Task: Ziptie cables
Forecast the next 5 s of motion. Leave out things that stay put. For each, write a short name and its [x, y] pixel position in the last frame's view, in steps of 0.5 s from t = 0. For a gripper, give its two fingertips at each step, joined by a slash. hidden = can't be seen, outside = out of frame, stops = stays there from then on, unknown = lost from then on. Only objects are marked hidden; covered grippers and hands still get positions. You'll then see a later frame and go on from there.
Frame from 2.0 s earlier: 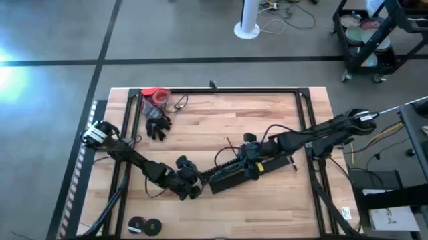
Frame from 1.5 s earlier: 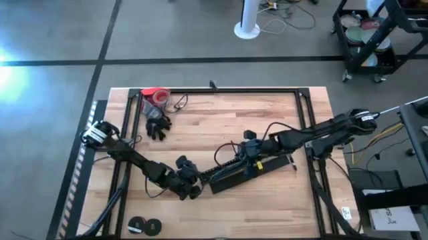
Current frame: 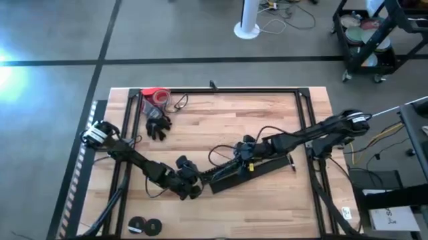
black zip tie: [237, 157] [236, 158] [236, 158] [235, 159] [236, 160] [236, 160] [236, 160] [237, 160] [234, 159] [230, 158] [228, 158]

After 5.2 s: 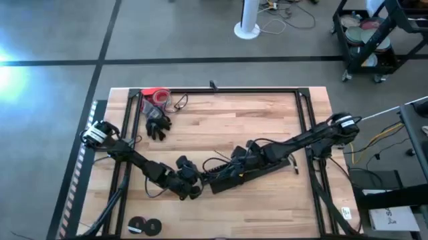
black zip tie: [227, 158] [225, 157] [225, 158] [232, 160] [238, 161] [240, 159] [239, 151] [234, 140] [233, 139] [233, 140] [234, 144]
right gripper: [230, 160]/[232, 163] [231, 160]/[233, 163] [231, 161]/[233, 163] [233, 162]/[235, 166] [234, 161]/[237, 169] [237, 157]/[241, 168] [240, 153]/[246, 165] [241, 148]/[249, 160] [239, 146]/[251, 155] [238, 147]/[251, 156] [237, 149]/[247, 158]

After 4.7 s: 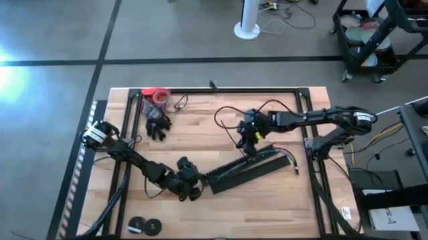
black zip tie: [233, 140] [235, 146] [229, 160] [228, 159] [229, 160] [230, 162] [223, 162] [223, 163] [223, 163] [220, 163] [218, 164]
right gripper: [237, 147]/[249, 156] [237, 151]/[245, 160] [228, 162]/[235, 169] [227, 161]/[234, 169] [227, 162]/[234, 169] [226, 163]/[232, 168] [229, 163]/[231, 167] [231, 163]/[233, 166] [229, 165]/[231, 167] stops

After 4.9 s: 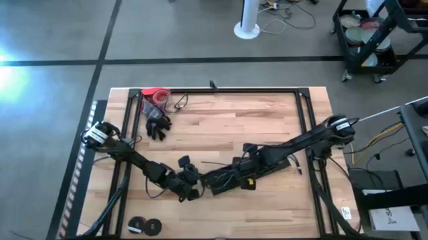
black slotted cable duct: [238, 167] [238, 168] [238, 169] [238, 169] [238, 172] [239, 178] [240, 180] [239, 175] [238, 172] [238, 175] [238, 175]
flat black duct cover: [251, 176] [251, 176] [251, 177] [251, 177] [251, 180] [252, 187] [252, 192] stops
multicolored cable bundle: [255, 164] [255, 164] [255, 165] [256, 165] [256, 168] [257, 175] [258, 178] [256, 172] [254, 168] [255, 174] [255, 172]
black zip tie: [219, 164] [217, 165] [219, 165] [217, 166] [214, 168] [214, 172] stops
right gripper: [226, 165]/[228, 167] [224, 166]/[226, 169] [225, 166]/[227, 169] [224, 167]/[226, 169] [223, 169]/[225, 172] stops

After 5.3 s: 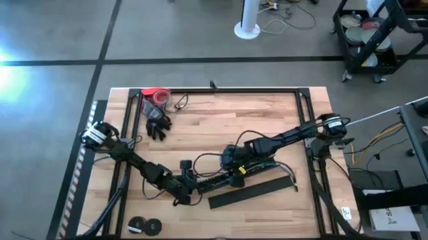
black zip tie: [212, 173] [210, 173] [211, 173] [213, 174] [213, 173] [212, 170] [214, 170] [215, 169] [215, 168] [210, 164] [209, 164]
left gripper: [203, 182]/[203, 185] [200, 181]/[201, 185] [200, 179]/[201, 185] [199, 178]/[201, 185] [199, 178]/[200, 184] [199, 179]/[200, 184] [201, 179]/[203, 183] [203, 179]/[204, 183] [202, 177]/[204, 180] [195, 171]/[197, 175] [195, 173]/[197, 177]

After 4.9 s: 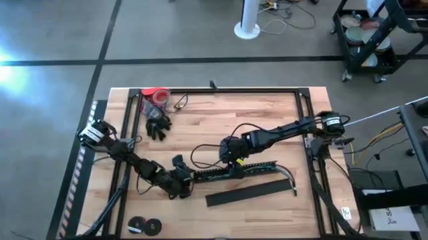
black slotted cable duct: [234, 172] [232, 168] [231, 164] [229, 160] [229, 160] [231, 167] [223, 175] stops
flat black duct cover: [249, 193] [249, 193] [249, 193] [249, 193] [249, 193] [249, 193] [236, 196] [231, 197] [230, 203] stops
multicolored cable bundle: [251, 172] [248, 166] [245, 160] [243, 154] [243, 154] [248, 161] [240, 175] stops
black zip tie: [209, 165] [208, 164] [207, 162] [205, 161] [205, 161] [207, 165] [198, 168] stops
left gripper: [195, 173]/[197, 177] [196, 174]/[197, 177] [196, 174]/[198, 177] [197, 174]/[198, 177] [197, 174]/[198, 177] [199, 176]/[200, 179] [186, 174]/[185, 182] [187, 175]/[186, 191] [207, 194]/[211, 210] [215, 201]/[220, 212] [216, 198]/[220, 208]
right gripper: [223, 167]/[225, 169] [221, 164]/[224, 166] [220, 160]/[222, 163] [218, 157]/[221, 159] [218, 157]/[221, 159] [220, 162]/[226, 166] [237, 182]/[242, 194] [242, 192]/[245, 205] [243, 199]/[245, 211] stops

